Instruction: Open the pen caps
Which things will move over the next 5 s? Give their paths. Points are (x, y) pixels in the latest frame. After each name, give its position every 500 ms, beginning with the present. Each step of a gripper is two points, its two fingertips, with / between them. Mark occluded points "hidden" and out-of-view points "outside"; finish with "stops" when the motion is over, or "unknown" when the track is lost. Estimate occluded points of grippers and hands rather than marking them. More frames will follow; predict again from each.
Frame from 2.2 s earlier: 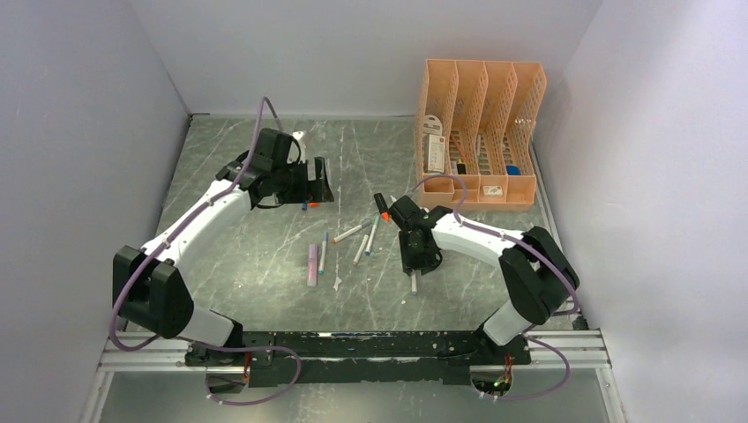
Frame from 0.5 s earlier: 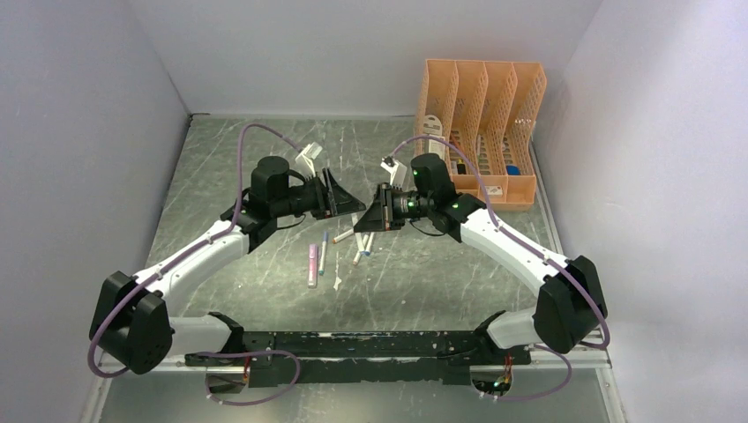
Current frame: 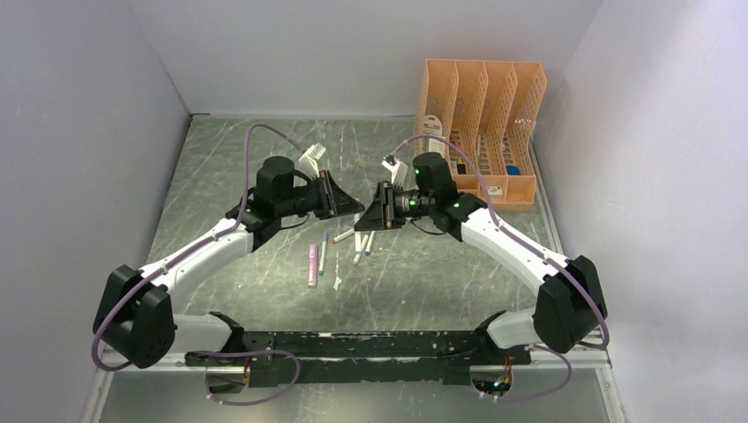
white marker with pale blue end: (356, 233) (359, 231) (364, 233) (372, 238) (377, 231) (386, 224) (395, 217) (396, 216) (396, 216) (396, 216) hidden
pink pen cap: (356, 210) hidden (366, 204) (366, 183) (352, 143) hidden hidden hidden hidden (299, 202) (297, 203)
robot's left gripper: (362, 208)/(363, 207) (363, 208)/(365, 208) (369, 211)/(371, 211) (362, 159)/(364, 158) (344, 156)/(346, 155) (326, 192)/(329, 192) (325, 204)/(328, 203) (319, 204)/(322, 204) (302, 199)/(307, 199) (296, 203)/(307, 202) (291, 188)/(317, 185)
robot's right gripper: (355, 226)/(359, 227) (355, 224)/(359, 224) (362, 231)/(364, 231) (364, 259)/(365, 259) (380, 208)/(383, 208) (397, 210)/(400, 209) (394, 210)/(398, 209) (392, 209)/(399, 207) (385, 206)/(395, 204) (384, 222)/(394, 220) (375, 235)/(387, 232)

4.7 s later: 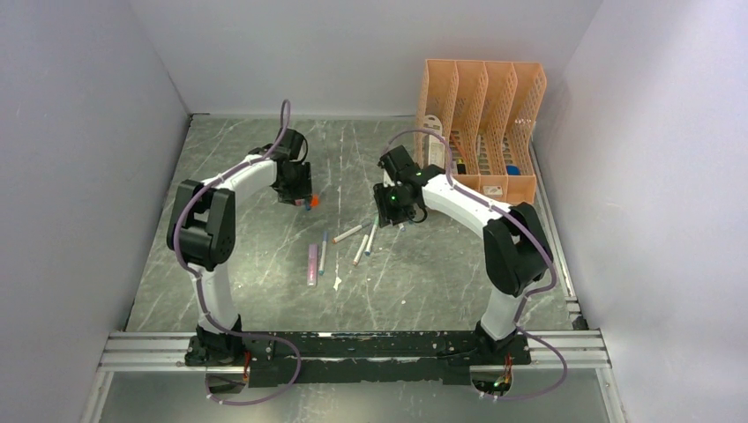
white marker with blue end: (372, 237) (372, 237) (372, 237) (376, 242) (369, 230) (364, 226) (360, 227) (358, 226) (359, 226) (361, 235) (373, 235)
green pen cap: (378, 220) hidden hidden hidden (359, 201) (357, 203) (355, 205) (356, 196) (357, 196) (360, 186) (341, 141)
robot's left gripper: (295, 203)/(311, 201) (291, 188)/(318, 184) (291, 199)/(317, 195) (292, 200)/(320, 197) (319, 201)/(338, 197) (351, 198)/(361, 199) (358, 200)/(364, 202) (362, 200)/(362, 200) (363, 201)/(364, 201) (367, 183)/(368, 182) (342, 152)/(343, 152)
robot's right gripper: (381, 225)/(392, 223) (374, 235)/(386, 232) (367, 234)/(379, 231) (378, 241)/(381, 240) (365, 221)/(368, 220) (358, 220)/(359, 220) (356, 217)/(357, 217) (355, 219)/(359, 217) (354, 218)/(356, 217) (356, 241)/(357, 241) (371, 222)/(372, 223)

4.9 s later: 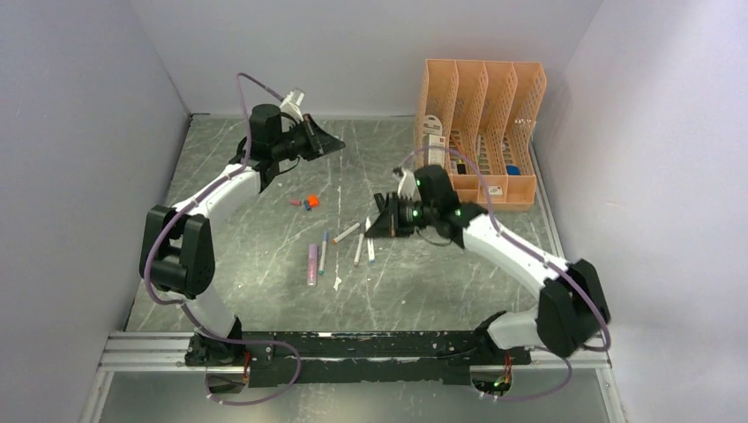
white marker with blue end: (369, 238) (398, 216) (401, 215) (402, 213) (401, 213) (401, 213) hidden (401, 213) hidden hidden (401, 213)
green pen cap: (341, 141) hidden hidden hidden hidden hidden hidden (300, 206) stops
robot's left gripper: (344, 146)/(344, 146) (320, 198)/(321, 197) (318, 201)/(319, 201) (318, 202)/(318, 202) (317, 203)/(318, 203) (309, 199)/(310, 199) (301, 204)/(307, 204) stops
robot's right gripper: (368, 235)/(369, 235) (399, 208)/(400, 208) (403, 204)/(405, 204) (398, 204)/(402, 203) (395, 205)/(403, 202) (393, 203)/(403, 201) (384, 227)/(395, 224) (368, 236)/(379, 233) (364, 237)/(375, 234) stops

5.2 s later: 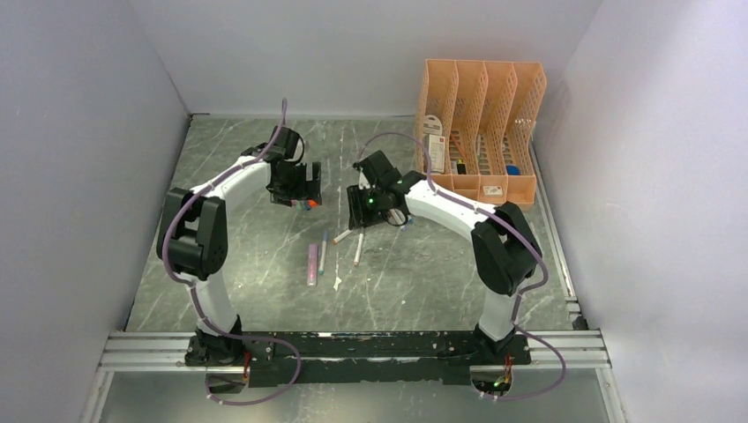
white marker with peach end: (359, 249) (359, 249) (359, 249) (359, 249) (364, 253) (360, 251) (354, 245) (349, 235) (351, 229) stops
grey pen cap: (362, 229) (362, 229) hidden hidden hidden hidden (346, 224) (342, 213) (346, 207) hidden hidden
light grey pen cap: hidden (362, 221) hidden hidden hidden hidden (349, 213) stops
robot's left gripper: (293, 204)/(322, 203) (303, 199)/(330, 196) (289, 199)/(319, 196) (288, 207)/(317, 204) (290, 211)/(319, 207) (302, 205)/(328, 202) (326, 193)/(342, 192) (346, 202)/(359, 202) (349, 200)/(359, 199) (357, 201)/(358, 201) (360, 204)/(361, 204)
robot's right gripper: (351, 227)/(363, 225) (339, 206)/(349, 207) (352, 239)/(366, 236) (356, 252)/(368, 249) (363, 256)/(365, 255) (364, 252)/(366, 251) (359, 249)/(361, 248) (348, 235)/(350, 235) (353, 231)/(355, 231) stops

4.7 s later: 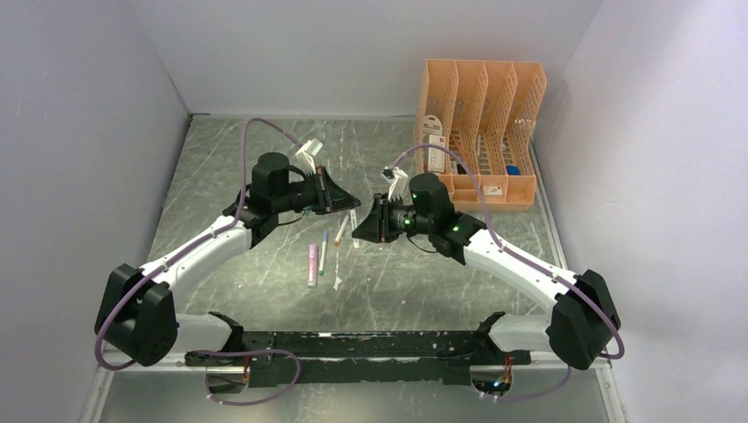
white marker with peach end: (354, 228) (355, 229) (359, 271) (375, 220) (382, 214) stops
grey pen cap: hidden hidden (320, 138) hidden hidden hidden hidden (297, 208) stops
robot's left gripper: (359, 202)/(359, 202) (360, 203)/(360, 203) (322, 139)/(323, 138) (308, 181)/(309, 181) (296, 202)/(297, 202) (297, 208)/(298, 208) (298, 198)/(300, 198) (295, 202)/(305, 201) (283, 189)/(312, 186) (281, 201)/(310, 198) (284, 199)/(313, 196)
robot's right gripper: (353, 233)/(357, 232) (350, 226)/(351, 225) (355, 270)/(356, 270) (371, 207)/(374, 206) (381, 211)/(383, 210) (380, 211)/(386, 209) (379, 214)/(388, 211) (366, 227)/(375, 224) (341, 227)/(354, 222) (338, 236)/(348, 232) (362, 243)/(364, 242)

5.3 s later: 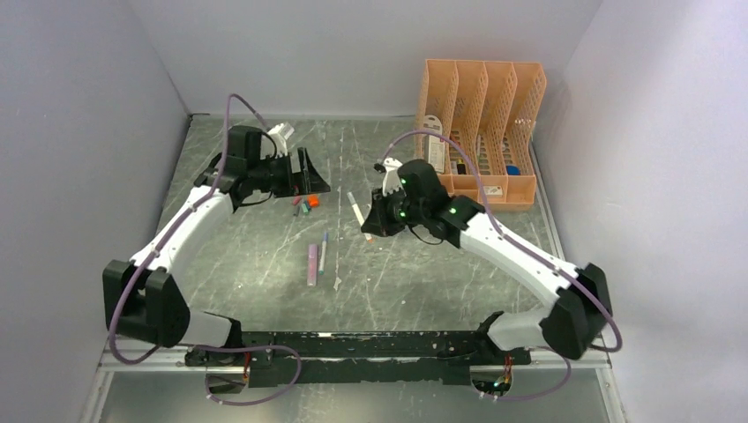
white marker with orange end: (361, 221) (357, 219) (353, 216) (355, 217) (357, 218) (363, 216) (370, 242) (382, 218) (382, 216) (366, 226) (366, 226)
light grey pen cap: (351, 197) (347, 194) (347, 193) (351, 192) (354, 193) (360, 187) (321, 124) hidden hidden hidden (292, 209)
robot's left gripper: (307, 191)/(329, 188) (332, 176)/(342, 178) (349, 185)/(358, 187) (355, 186)/(356, 186) (357, 189)/(359, 189) (364, 182)/(366, 181) (323, 124)/(325, 123) (292, 197)/(295, 196) (291, 199)/(294, 198) (292, 204)/(295, 203) (294, 206)/(298, 206)
robot's right gripper: (364, 228)/(366, 227) (359, 225)/(360, 224) (354, 222)/(356, 221) (355, 221)/(357, 220) (353, 211)/(359, 209) (359, 210)/(361, 210) (367, 234)/(369, 234) (379, 212)/(381, 211) (379, 209)/(384, 207) (378, 210)/(385, 207) (374, 212)/(383, 209)

